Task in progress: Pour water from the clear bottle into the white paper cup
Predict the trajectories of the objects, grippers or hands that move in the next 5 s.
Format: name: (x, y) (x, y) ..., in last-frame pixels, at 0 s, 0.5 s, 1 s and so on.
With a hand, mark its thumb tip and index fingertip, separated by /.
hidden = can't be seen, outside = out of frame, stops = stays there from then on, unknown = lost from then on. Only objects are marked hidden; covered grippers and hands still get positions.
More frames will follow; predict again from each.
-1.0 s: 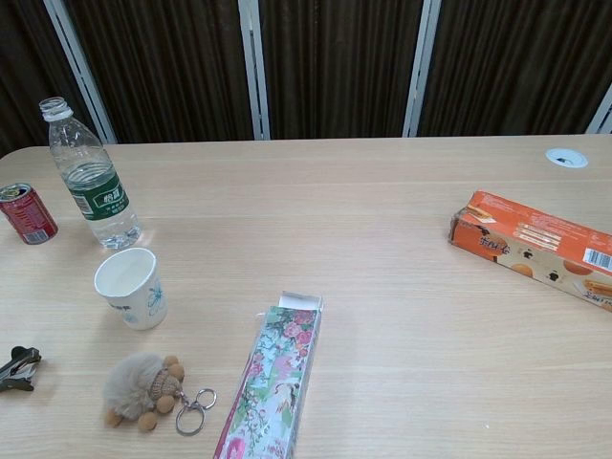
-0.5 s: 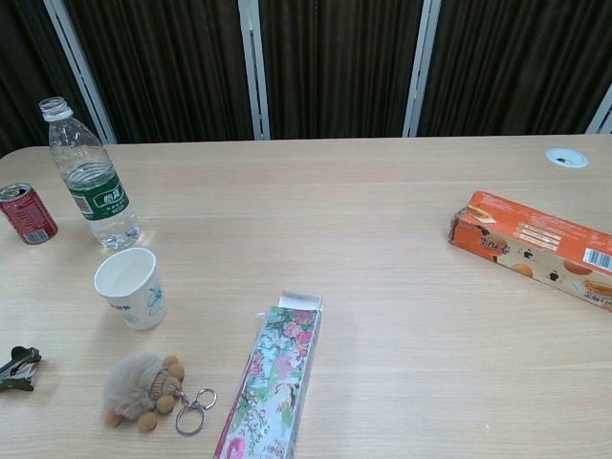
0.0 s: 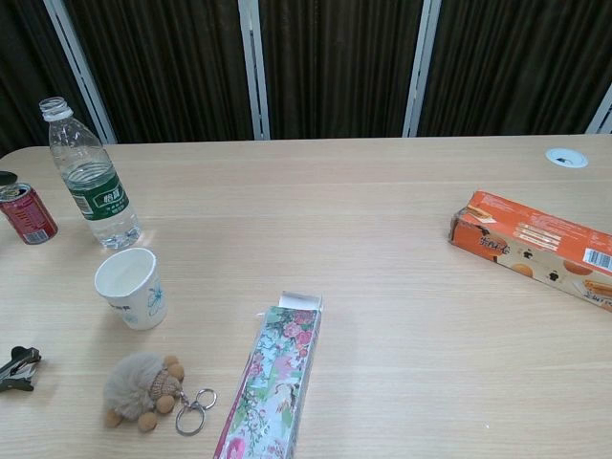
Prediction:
clear water bottle with green label: (93, 181) (93, 181) (97, 179) (103, 177) (109, 176) (107, 172) (98, 137) (42, 143) (13, 186) (13, 207) (38, 216)
left five-fingered robot hand: (17, 178)/(0, 134) (76, 185)/(57, 119) (105, 187)/(89, 126) (130, 189)/(116, 135) (142, 188)/(132, 148) (137, 179)/(136, 166) (134, 146)/(131, 135) (76, 161)/(83, 143) (25, 221)/(43, 191) (15, 248)/(37, 208) (44, 250)/(62, 197)

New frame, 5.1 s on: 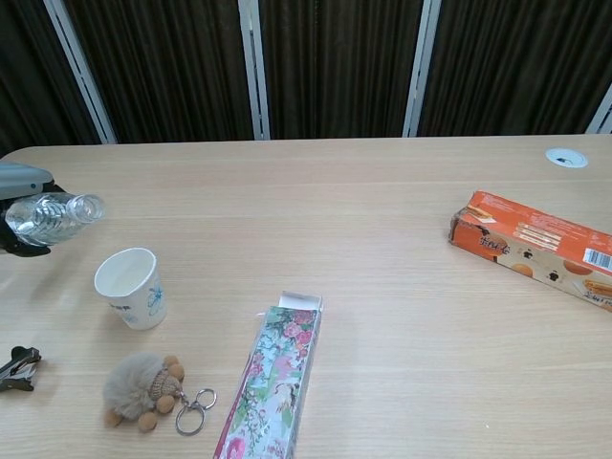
clear water bottle with green label: (43, 218) (54, 224) (55, 219) (52, 216) (53, 214) (57, 188) (88, 150) (111, 167) (120, 188) (114, 195) (108, 197)
left five-fingered robot hand: (50, 251)/(67, 195) (58, 251)/(88, 201) (54, 245)/(89, 196) (46, 241)/(85, 193) (49, 240)/(87, 190) (86, 213)/(99, 189) (120, 166)/(123, 149) (144, 177)/(143, 162) (155, 200)/(153, 173) (135, 208)/(134, 150) (54, 187)/(49, 133)

